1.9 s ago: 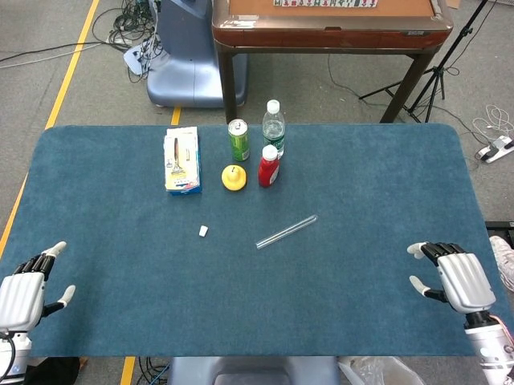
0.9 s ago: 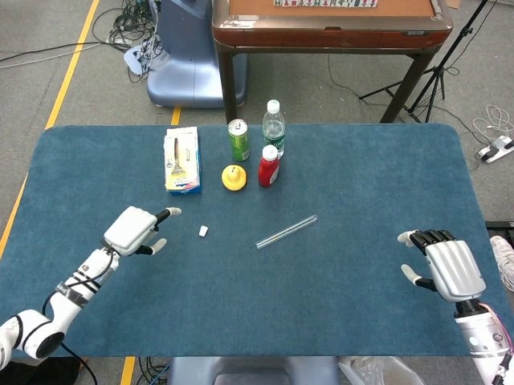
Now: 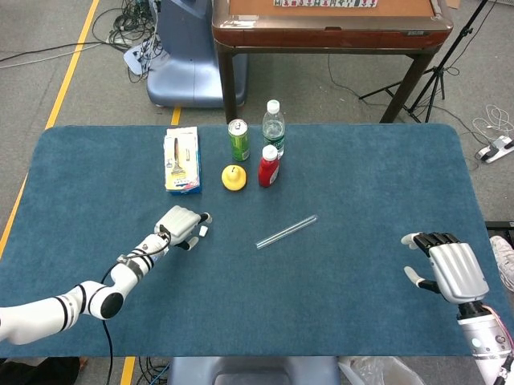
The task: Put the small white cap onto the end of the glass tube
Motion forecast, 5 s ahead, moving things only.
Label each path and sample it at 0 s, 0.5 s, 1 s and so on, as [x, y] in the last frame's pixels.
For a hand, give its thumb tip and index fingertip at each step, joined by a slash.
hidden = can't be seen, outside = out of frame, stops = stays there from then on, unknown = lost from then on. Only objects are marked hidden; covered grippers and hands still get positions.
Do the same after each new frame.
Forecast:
small white cap: [203, 231] [203, 231] [201, 233] [194, 237] [189, 242] stops
left robot hand: [197, 238]/[210, 221] [197, 242]/[209, 225] [194, 245]/[206, 228] [187, 249]/[199, 232] [180, 256]/[192, 238] [174, 260]/[188, 241] [177, 256]/[191, 237] [183, 251]/[193, 235] [185, 249]/[191, 237] [186, 248]/[190, 238] [188, 246]/[189, 237]
right robot hand: [406, 268]/[403, 241] [409, 269]/[406, 243] [409, 271]/[405, 244] [407, 272]/[404, 245] [408, 273]/[405, 246] [408, 275]/[406, 247] [410, 276]/[407, 248] [412, 276]/[409, 249] stops

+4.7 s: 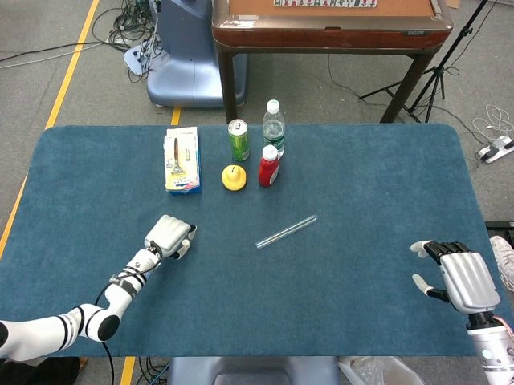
small white cap: [186, 243] [185, 242] [182, 240] [175, 236] [169, 238] [167, 238] [165, 239] [165, 239] [165, 239] [164, 239] [162, 227]
clear glass tube: [287, 232] [287, 232] [287, 232] [287, 232] [287, 232] [287, 232] [287, 232] [287, 232] [286, 231] [285, 230] [280, 223]
left robot hand: [187, 247]/[190, 237] [188, 245]/[188, 237] [184, 243]/[185, 235] [175, 240]/[177, 231] [169, 243]/[172, 233] [167, 243]/[170, 233] [165, 244]/[169, 233] [165, 244]/[168, 233] [165, 244]/[167, 233] [164, 244]/[166, 233] [162, 232]/[165, 222]
right robot hand: [414, 276]/[412, 249] [413, 276]/[411, 248] [402, 273]/[398, 246] [357, 261]/[348, 235] [306, 246]/[292, 223] [290, 241]/[277, 223] [286, 240]/[274, 225] [285, 239]/[276, 227] [285, 238]/[277, 228] [284, 237]/[276, 228] [279, 229]/[273, 220]

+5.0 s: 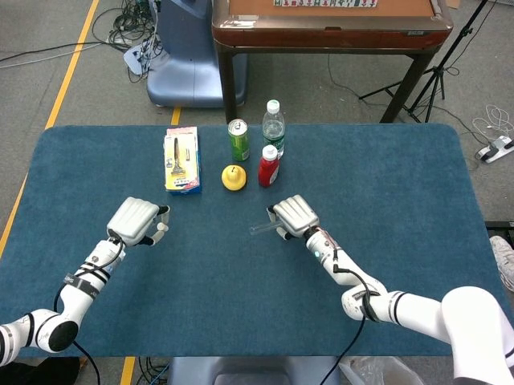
small white cap: [162, 227] [181, 209] [205, 208] [220, 210] [229, 214] [230, 214] [229, 214] [229, 216] [233, 219] [239, 235] [240, 248]
clear glass tube: [280, 223] [273, 211] [264, 211] [260, 210] [259, 211] [259, 211] [259, 212] [259, 213] [266, 212] [272, 221] [272, 230]
left robot hand: [162, 232]/[165, 222] [179, 215]/[181, 203] [204, 214]/[207, 202] [218, 217]/[222, 205] [227, 220]/[232, 207] [229, 220]/[233, 208] [228, 220]/[232, 208] [230, 222]/[233, 212] [221, 222]/[239, 185] [198, 220]/[217, 177] [181, 220]/[195, 178]
right robot hand: [279, 229]/[273, 220] [268, 217]/[263, 207] [253, 217]/[248, 206] [247, 217]/[242, 206] [244, 217]/[240, 207] [243, 218]/[239, 207] [243, 219]/[239, 208] [243, 220]/[239, 209] [257, 219]/[251, 209] [267, 228]/[261, 219] [268, 237]/[263, 229]

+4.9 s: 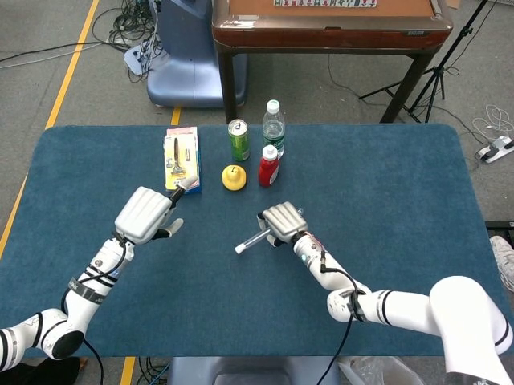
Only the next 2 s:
left robot hand: [181, 220]/[196, 177] [177, 222]/[193, 180] [162, 218]/[174, 175] [120, 223]/[123, 179] [73, 248]/[66, 203]
right robot hand: [268, 237]/[263, 229] [267, 238]/[263, 229] [279, 236]/[269, 211] [344, 233]/[337, 210] [401, 255]/[399, 233]

